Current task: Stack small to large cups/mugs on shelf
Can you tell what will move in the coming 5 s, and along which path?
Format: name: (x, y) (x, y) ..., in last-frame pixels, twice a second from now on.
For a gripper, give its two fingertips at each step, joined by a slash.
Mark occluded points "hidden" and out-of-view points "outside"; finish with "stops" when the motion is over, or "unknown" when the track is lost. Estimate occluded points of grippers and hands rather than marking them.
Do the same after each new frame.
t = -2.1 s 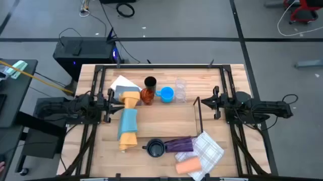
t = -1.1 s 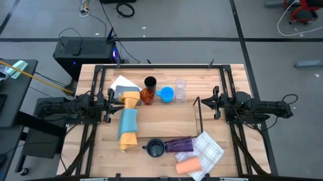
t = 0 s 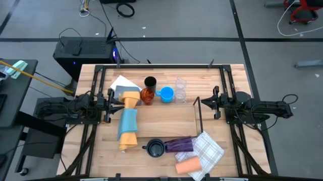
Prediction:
robot's left gripper: (125, 104)/(125, 107) (125, 104)/(125, 107) (125, 104)/(125, 107) (125, 104)/(125, 107) (125, 104)/(125, 107) (119, 96)/(119, 99) (119, 88)/(119, 91) (131, 80)/(131, 83) (148, 72)/(149, 75) (148, 63)/(149, 66) (151, 70)/(152, 72)
robot's right gripper: (201, 101)/(201, 100) (201, 101)/(201, 100) (201, 101)/(201, 100) (201, 101)/(201, 100) (201, 101)/(201, 100) (201, 101)/(201, 100) (201, 101)/(201, 100) (201, 101)/(201, 100) (206, 96)/(206, 94) (224, 75)/(224, 73) (207, 62)/(207, 60)

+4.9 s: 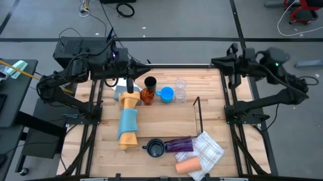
robot's left gripper: (151, 68)/(151, 70) (150, 80)/(150, 82) (150, 79)/(150, 81) (150, 79)/(150, 81) (150, 79)/(150, 81) (144, 86)/(145, 86) (151, 79)/(152, 80) (153, 79)/(154, 80) (156, 86)/(157, 87) (160, 85)/(160, 85) (158, 87)/(159, 88)
robot's right gripper: (210, 62)/(210, 60) (203, 62)/(203, 61) (203, 62)/(203, 61) (203, 64)/(203, 63) (203, 66)/(203, 64) (200, 70)/(200, 68) stops

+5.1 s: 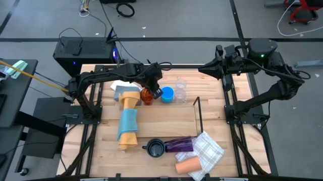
robot's left gripper: (157, 86)/(158, 88) (149, 84)/(154, 89) (151, 88)/(155, 93) (154, 83)/(158, 87) (153, 81)/(156, 86) (152, 82)/(156, 86) (154, 82)/(156, 85) (154, 82)/(156, 84) (153, 86)/(155, 88) (154, 86)/(154, 86) (154, 78)/(154, 78)

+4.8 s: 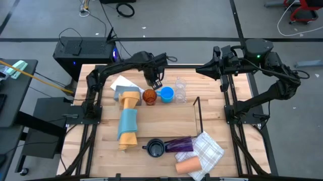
dark brown tumbler: (150, 79) (150, 91) (149, 103) (148, 106) (147, 109) (145, 109) (144, 108) (142, 107) (139, 110) stops
robot's left gripper: (154, 80)/(154, 80) (152, 87)/(152, 87) (153, 101)/(153, 101) (147, 113)/(147, 113) (150, 110)/(150, 111) (150, 109)/(150, 110) (147, 113)/(147, 113) (146, 108)/(147, 108) (143, 112)/(143, 112) (145, 110)/(145, 110) (144, 109)/(145, 109)

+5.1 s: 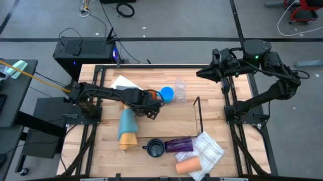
robot's left gripper: (144, 108)/(145, 109) (142, 108)/(145, 109) (140, 105)/(145, 107) (141, 105)/(146, 107) (152, 98)/(157, 100) (157, 94)/(160, 96) (158, 94)/(160, 98) (159, 93)/(160, 98) (159, 94)/(160, 98) (159, 93)/(160, 98) (160, 98)/(162, 101)

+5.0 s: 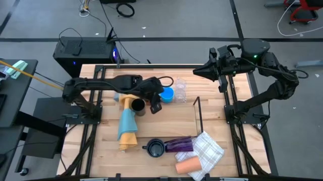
amber translucent cup: (150, 97) (150, 97) (150, 97) (150, 97) (150, 97) (150, 97) (151, 95) (150, 93) (155, 91) (156, 101) (159, 104)
robot's left gripper: (160, 98)/(162, 101) (153, 94)/(155, 96) (154, 95)/(155, 98) (154, 97)/(157, 101) (155, 98)/(158, 102) (154, 98)/(157, 102) (154, 99)/(155, 100) (153, 97)/(153, 97) (158, 91)/(158, 92) (158, 102)/(158, 102) (159, 105)/(160, 106)

